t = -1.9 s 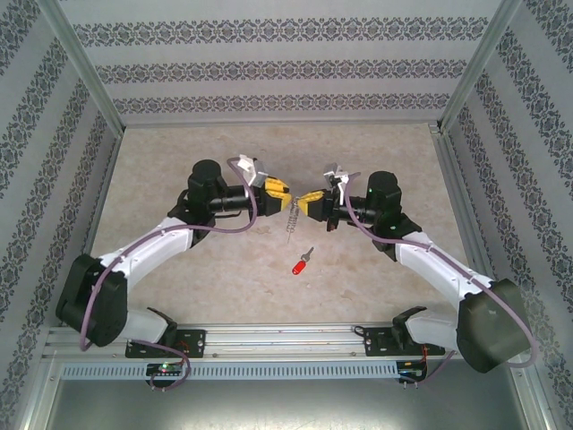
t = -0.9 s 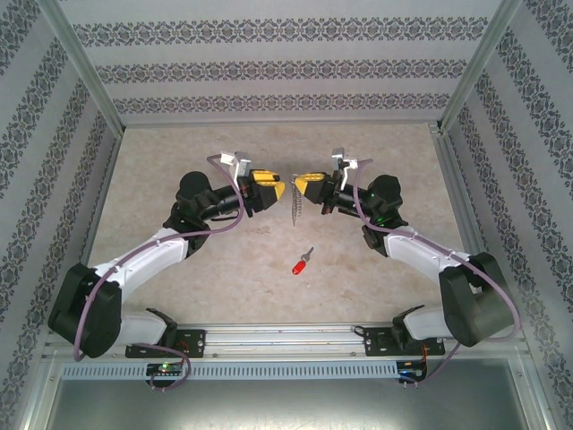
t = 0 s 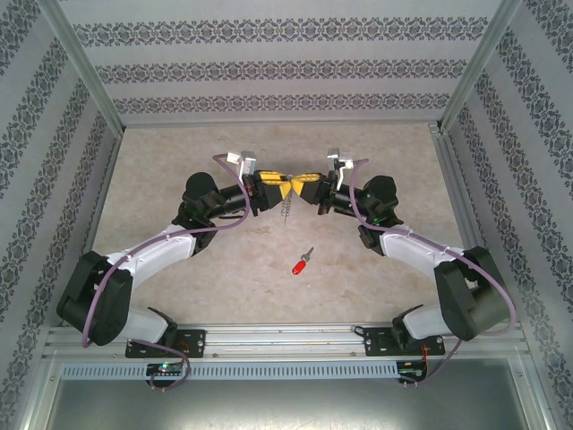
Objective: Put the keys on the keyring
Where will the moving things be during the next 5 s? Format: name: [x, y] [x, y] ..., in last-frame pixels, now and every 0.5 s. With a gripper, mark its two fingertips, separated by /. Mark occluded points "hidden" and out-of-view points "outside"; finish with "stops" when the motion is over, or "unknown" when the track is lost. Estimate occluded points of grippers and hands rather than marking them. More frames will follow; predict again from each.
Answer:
metal keyring holder with small rings: [286, 202] [287, 203] [295, 204] [296, 205] [295, 219] [289, 218] [283, 218] [278, 218] [263, 211] [260, 207] [255, 204]
robot's left gripper: [287, 178]/[290, 185] [290, 180]/[291, 183] [292, 180]/[292, 181] [296, 185]/[296, 185] [295, 197]/[295, 197] [294, 204]/[294, 204] [291, 208]/[291, 208] [275, 201]/[276, 201] [260, 189]/[260, 189] [252, 186]/[252, 186] [246, 188]/[246, 188]
robot's right gripper: [293, 181]/[293, 181] [292, 181]/[292, 181] [299, 181]/[301, 176] [323, 181]/[328, 177] [312, 199]/[317, 193] [302, 210]/[306, 203] [303, 203]/[308, 197] [316, 208]/[325, 206] [312, 247]/[323, 247] [301, 249]/[312, 249] [298, 256]/[310, 255]

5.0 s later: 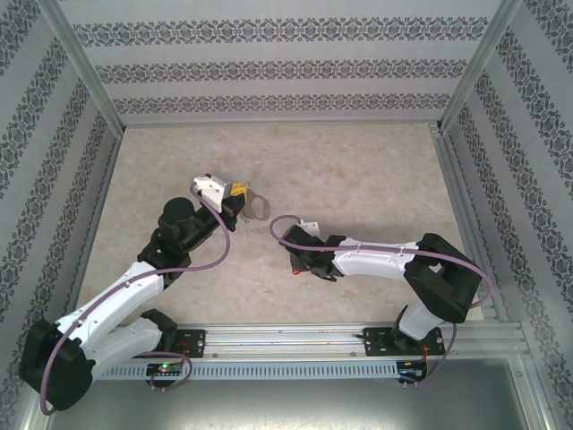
metal keyring holder with small rings: [255, 204] [254, 206] [252, 208] [263, 208] [276, 215] [289, 226] [297, 234] [298, 235] stops
key with red tag: [303, 262] [303, 262] [303, 262] [312, 237] [316, 225] [318, 220] [318, 219] [313, 221] [309, 223] stops
robot's left gripper: [246, 188]/[246, 188] [245, 188]/[246, 188] [248, 189]/[248, 189] [253, 192]/[254, 192] [276, 196]/[276, 196] [291, 205]/[291, 205] [300, 215]/[300, 216] stops
robot's right gripper: [298, 256]/[310, 255] [302, 257]/[309, 257] [305, 257]/[306, 257] [312, 231]/[312, 231] [320, 209]/[320, 208] [318, 208]/[318, 208] [318, 211]/[318, 210] [309, 217]/[309, 217] [305, 214]/[305, 214] [304, 212]/[305, 212] [308, 209]/[309, 209]

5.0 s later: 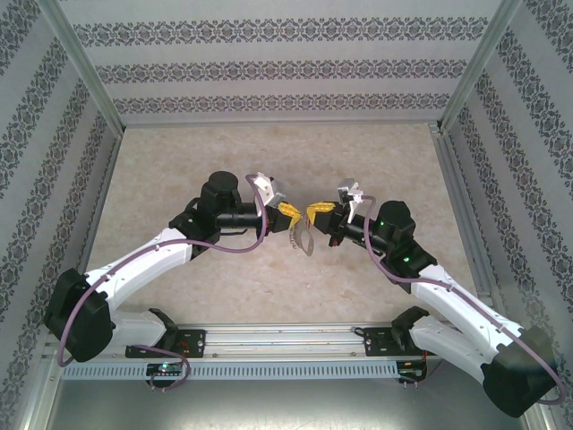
metal keyring holder with small rings: [302, 236] [301, 234] [297, 231] [295, 225] [293, 218] [296, 214] [290, 206] [288, 205] [291, 205] [292, 207] [290, 211]
key with red tag: [309, 223] [308, 223] [301, 221] [301, 215] [302, 210] [298, 201] stops
robot's left gripper: [300, 217]/[300, 217] [300, 214]/[300, 214] [299, 212]/[299, 212] [299, 210]/[300, 210] [297, 201]/[297, 201] [292, 190]/[292, 190] [289, 186]/[289, 186] [290, 186]/[290, 187] [291, 187]/[291, 187] [288, 181]/[289, 184] [276, 173]/[280, 179]
robot's right gripper: [308, 209]/[309, 209] [307, 213]/[307, 213] [311, 216]/[317, 210] [314, 217]/[322, 210] [314, 208]/[323, 200] [311, 195]/[320, 188] [306, 187]/[311, 181] [297, 187]/[301, 182] [295, 186]/[297, 185] stops

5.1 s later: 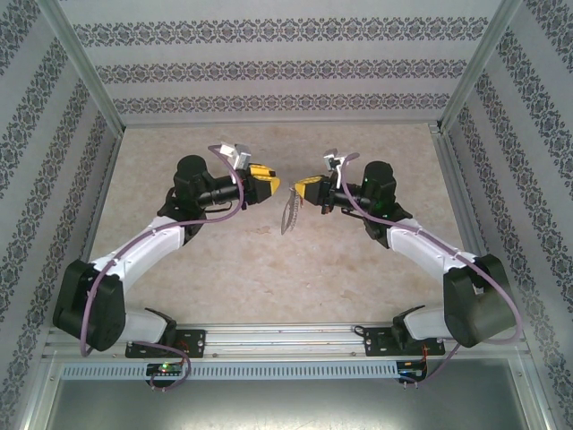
metal keyring holder with small rings: [290, 211] [296, 210] [289, 216] [286, 224] [287, 221] [288, 218] [289, 216] [290, 213] [295, 215] [292, 215] [286, 213]
key with red tag: [300, 198] [302, 203] [298, 208] [298, 212] [297, 207] [297, 202] [296, 199] [295, 198] [300, 195] [300, 197] [295, 201]
robot's left gripper: [275, 174]/[279, 181] [278, 182]/[282, 191] [283, 190]/[286, 198] [289, 196]/[291, 202] [292, 199]/[292, 199] [291, 200]/[291, 200] [289, 191]/[290, 191] stops
robot's right gripper: [297, 186]/[297, 186] [298, 193]/[298, 193] [293, 199]/[293, 199] [293, 199]/[293, 199] [294, 198]/[294, 198] [299, 201]/[305, 191] [309, 207]/[320, 199] [296, 210]/[307, 201] [294, 202]/[301, 196] [295, 204]/[295, 204] [289, 214]/[289, 214]

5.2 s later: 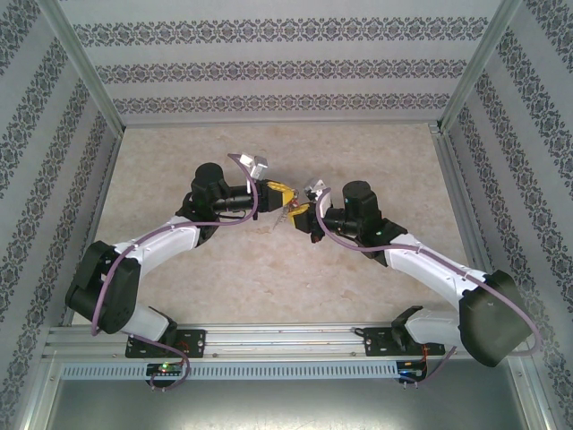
robot's left gripper: [293, 193]/[293, 193] [293, 193]/[293, 194] [294, 192]/[294, 192] [293, 192]/[293, 192] [293, 190]/[293, 190] [293, 189]/[293, 189] [293, 189]/[293, 189] [293, 188]/[293, 188] [286, 183]/[290, 191] [275, 182]/[283, 194] [275, 178]/[284, 190]
robot's right gripper: [288, 216]/[289, 216] [283, 218]/[284, 218] [292, 222]/[297, 214] [313, 211]/[323, 203] [305, 192]/[313, 187] [299, 189]/[303, 185] [297, 189]/[298, 187] [295, 188]/[295, 188] stops

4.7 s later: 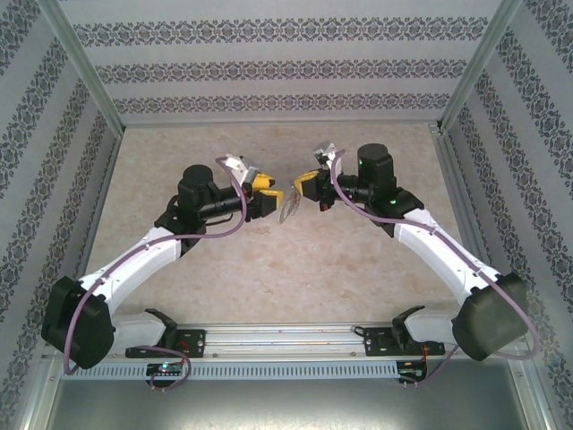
metal keyring holder with small rings: [290, 206] [292, 211] [292, 214] [292, 216] [293, 219] [293, 218] [296, 217] [297, 217] [294, 215] stops
key with red tag: [296, 198] [297, 202] [297, 205] [297, 208] [296, 211] [297, 210] [298, 208] [300, 206] [298, 204] stops
robot's left gripper: [275, 182]/[283, 194] [275, 179]/[285, 192] [281, 183]/[288, 195] [285, 188]/[288, 196] [290, 186]/[291, 192] [292, 188]/[293, 193] stops
robot's right gripper: [296, 183]/[296, 183] [297, 188]/[297, 187] [297, 193]/[297, 193] [296, 195]/[296, 195] [296, 195]/[296, 195] [296, 194]/[296, 194] [296, 193]/[296, 193] [298, 192]/[298, 191] [314, 189]/[323, 181] [308, 220]/[319, 212] [294, 214]/[306, 205]

